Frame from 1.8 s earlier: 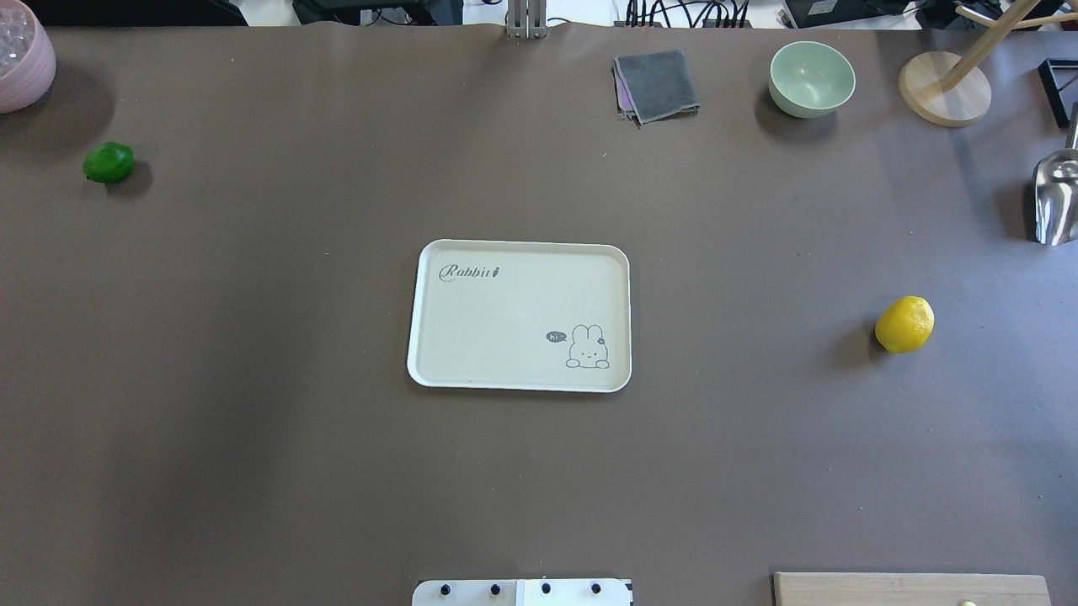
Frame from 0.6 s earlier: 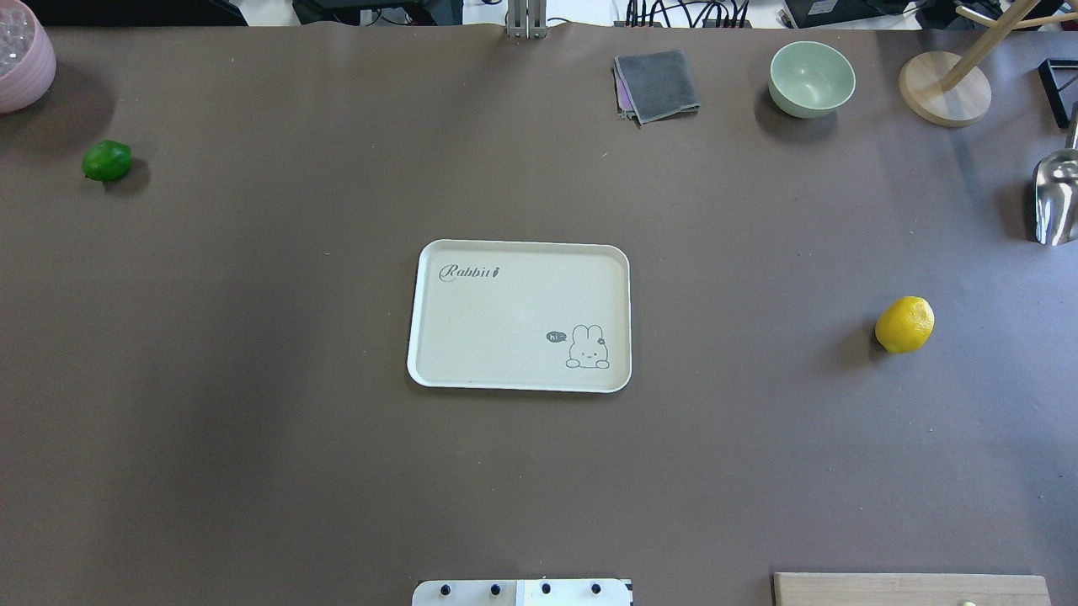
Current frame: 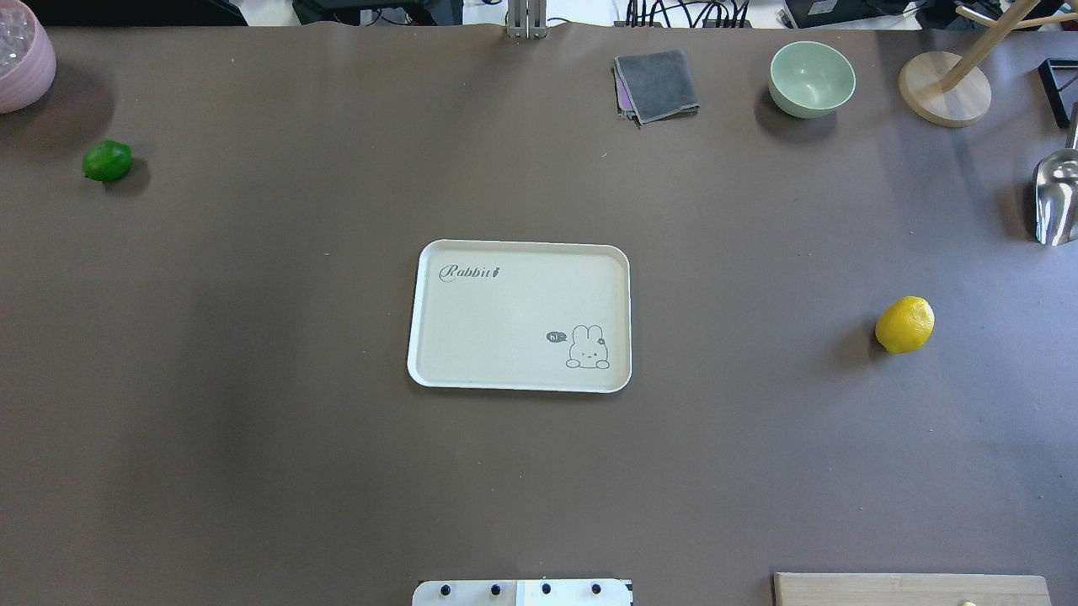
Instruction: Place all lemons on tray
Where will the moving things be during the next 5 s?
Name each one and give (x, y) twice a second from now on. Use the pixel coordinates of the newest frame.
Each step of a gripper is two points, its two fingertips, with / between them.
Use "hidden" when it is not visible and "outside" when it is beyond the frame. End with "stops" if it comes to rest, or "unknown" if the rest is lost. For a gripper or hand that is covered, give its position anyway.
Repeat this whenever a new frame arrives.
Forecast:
green lime: (108, 162) (108, 162) (108, 162) (109, 159) (113, 146) (117, 133) (128, 121) (215, 134) (351, 204) (448, 252) (491, 275)
robot's left gripper: outside (27, 94)/(68, 139) (77, 130)/(116, 173) (67, 134)/(107, 176) (84, 138)/(122, 180) (93, 154)/(118, 182) (109, 119)/(131, 142) (209, 140)/(234, 156) (340, 211)/(367, 220) (435, 260)/(465, 266) (433, 256)/(488, 268)
robot's right gripper: outside (1065, 234)/outside stops

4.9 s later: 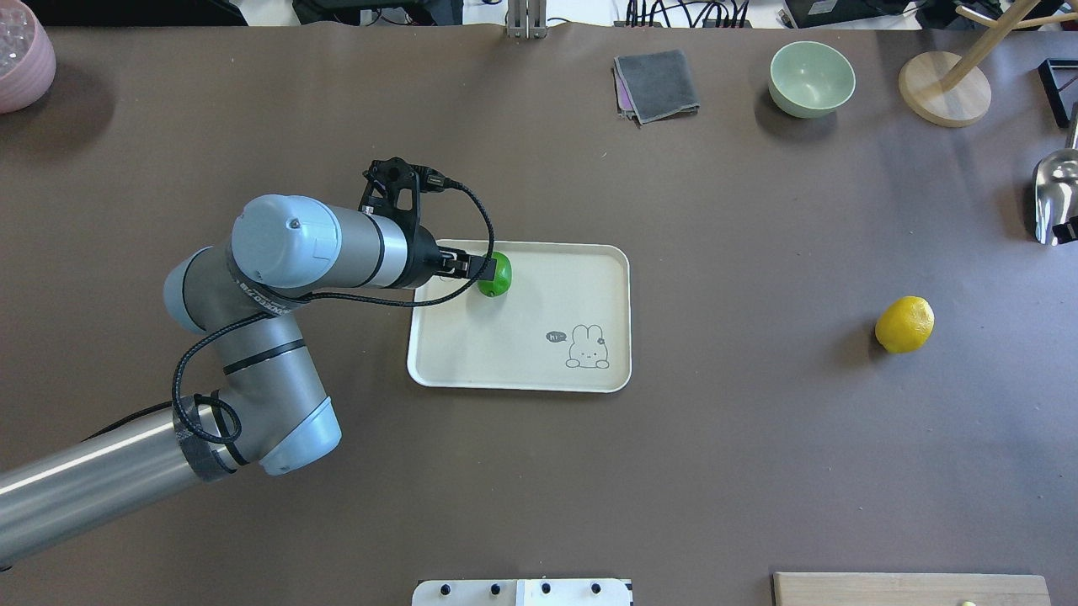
yellow lemon: (905, 325) (905, 325) (905, 325) (904, 325) (904, 325) (903, 325) (896, 322) (834, 296) (752, 300) (669, 305) (586, 311)
robot's left gripper: (434, 258)/(487, 269) (377, 212)/(431, 224) (195, 176)/(244, 201) (171, 173)/(220, 201) (173, 171)/(222, 199) (174, 172)/(223, 199) (173, 174)/(221, 201) stops
robot's right gripper: (1061, 234)/outside (1039, 235)/outside (978, 255)/(1050, 252) (927, 272)/(996, 288) (891, 295)/(954, 316) (880, 309)/(941, 329) (878, 315)/(922, 328) (813, 287)/(859, 301) (676, 295)/(723, 305) (576, 292)/(620, 300) (552, 292)/(610, 302)

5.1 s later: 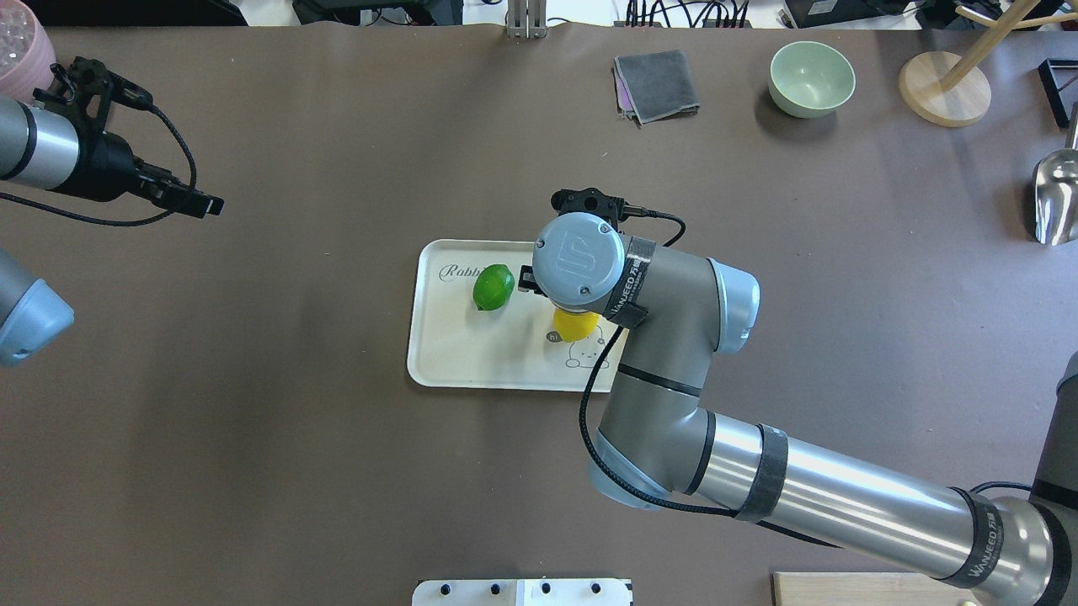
robot's left gripper: (171, 180)/(219, 207) (164, 187)/(213, 213) (102, 179)/(153, 200) outside/(36, 169) outside outside outside outside outside stops
robot's right gripper: (551, 289)/(610, 299) (595, 248)/(661, 253) (807, 218)/(878, 203) (1064, 210)/outside outside outside outside outside outside outside outside

